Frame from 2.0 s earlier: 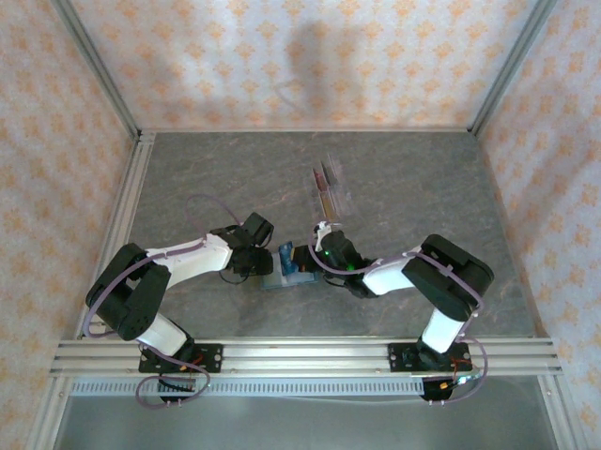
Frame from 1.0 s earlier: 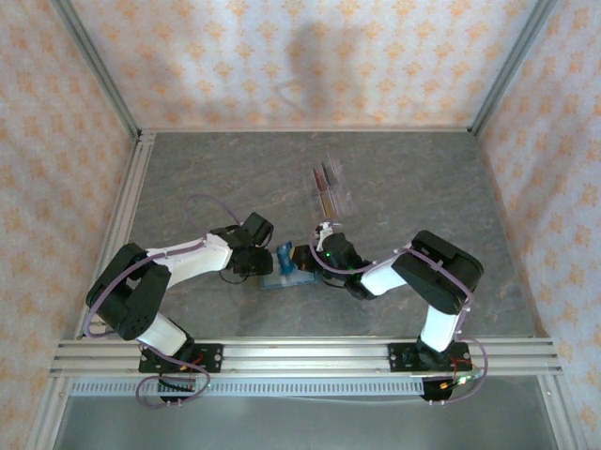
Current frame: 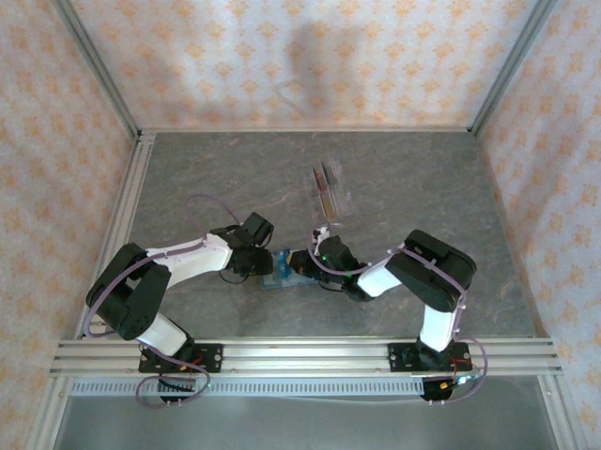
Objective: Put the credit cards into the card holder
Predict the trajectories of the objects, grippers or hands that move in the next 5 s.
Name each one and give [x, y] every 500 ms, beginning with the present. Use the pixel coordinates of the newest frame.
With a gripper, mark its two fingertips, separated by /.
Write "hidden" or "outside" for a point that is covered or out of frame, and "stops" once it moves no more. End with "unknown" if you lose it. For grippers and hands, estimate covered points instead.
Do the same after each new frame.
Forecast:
robot's right gripper: [289, 259]/[289, 259] [287, 264]/[287, 264] [288, 265]/[288, 265] [291, 265]/[291, 265] [295, 267]/[295, 267] [293, 266]/[293, 266] [290, 267]/[290, 267] [285, 266]/[285, 266] [285, 259]/[293, 259] [294, 259]/[306, 256] [296, 262]/[309, 259]

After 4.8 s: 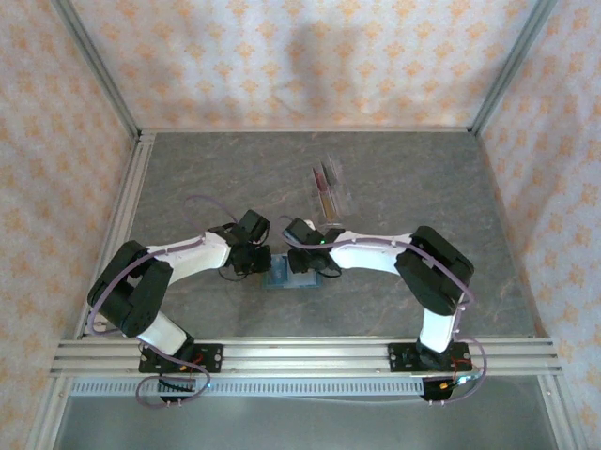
robot's right gripper: [297, 262]/[310, 258] [298, 262]/[302, 261] [290, 258]/[294, 257] [274, 259]/[286, 259] [270, 262]/[286, 265] [271, 254]/[289, 257] [271, 233]/[289, 231] [290, 242]/[299, 241] [298, 258]/[311, 256] [302, 262]/[314, 258] [301, 254]/[301, 254]

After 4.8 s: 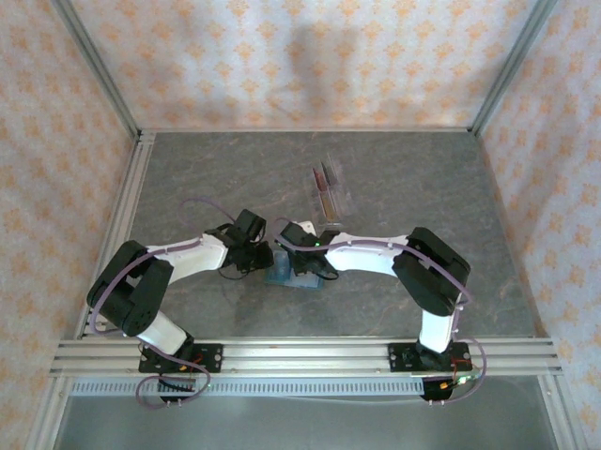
pale pink credit card: [328, 204] [328, 204] [328, 204] [328, 204] [328, 204] [328, 204] [328, 204] [328, 204] [328, 204] [328, 204] [320, 216]
robot's left gripper: [266, 263]/[270, 262] [266, 264]/[270, 263] [266, 265]/[270, 263] [262, 270]/[266, 268] [243, 268]/[251, 265] [242, 267]/[259, 263] [261, 258]/[278, 256] [261, 262]/[276, 261] stops
robot's right gripper: [304, 260]/[307, 259] [292, 251]/[292, 251] [273, 252]/[284, 251] [265, 249]/[275, 250] [252, 249]/[263, 250] [273, 208]/[284, 209] [330, 182]/[342, 183] [325, 193]/[335, 192] [329, 198]/[338, 197] [331, 199]/[334, 199] [331, 186]/[331, 186]

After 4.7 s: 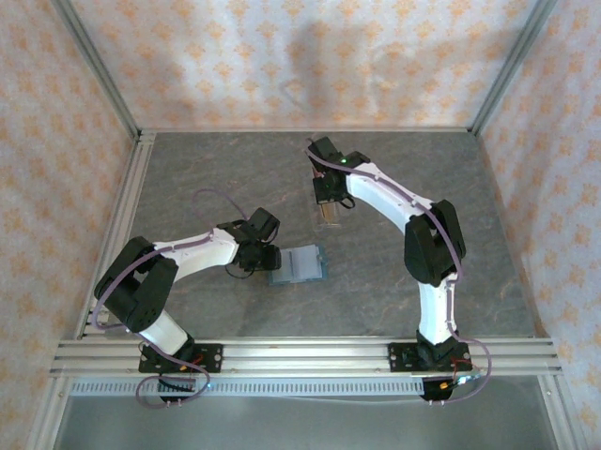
pale pink credit card: [328, 204] [315, 224] [302, 244] [295, 256] [296, 255] [297, 254] [292, 256] [293, 259] stops
robot's right gripper: [332, 194]/[332, 194] [324, 192]/[324, 192] [302, 242]/[302, 242] [303, 258]/[303, 258] [303, 255]/[303, 255] [302, 253]/[302, 253] [297, 255]/[297, 255] [297, 259]/[297, 259] stops

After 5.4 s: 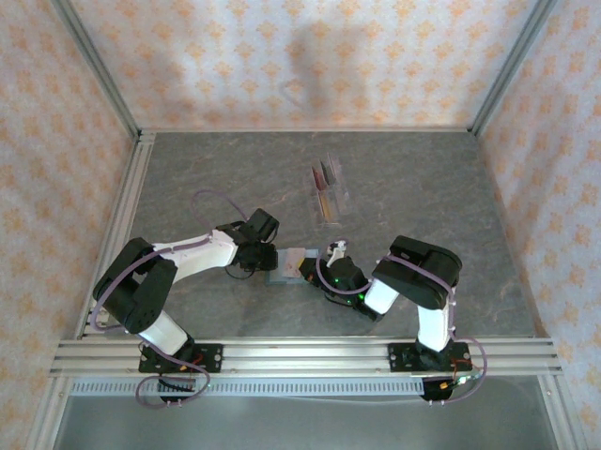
pale pink credit card: [295, 262] [294, 265] [293, 268] [288, 267] [280, 265] [278, 267] [280, 271] [283, 274] [282, 275] stops
robot's left gripper: [265, 263]/[272, 263] [265, 263]/[272, 263] [267, 263]/[273, 263] [267, 263]/[273, 263] [262, 261]/[269, 260] [255, 258]/[261, 257] [256, 263]/[260, 262] [259, 268]/[263, 267] stops
robot's right gripper: [300, 264]/[300, 264] [300, 267]/[300, 267] [299, 269]/[299, 269] [294, 267]/[294, 267] [284, 264]/[284, 264] [279, 264]/[284, 266] [281, 270]/[291, 271] [284, 273]/[294, 273] [289, 274]/[291, 274] [287, 273]/[287, 273] [282, 272]/[294, 273]

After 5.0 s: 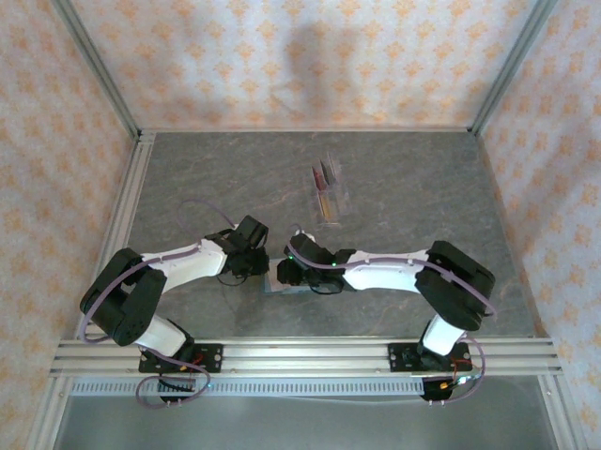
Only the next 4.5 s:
robot's right gripper: [282, 272]/[294, 272] [290, 279]/[301, 275] [283, 288]/[293, 282] [283, 290]/[292, 283] [285, 287]/[288, 285] [277, 290]/[285, 285] [284, 266]/[297, 261] [293, 271]/[306, 265] [295, 271]/[302, 268] [296, 261]/[296, 261]

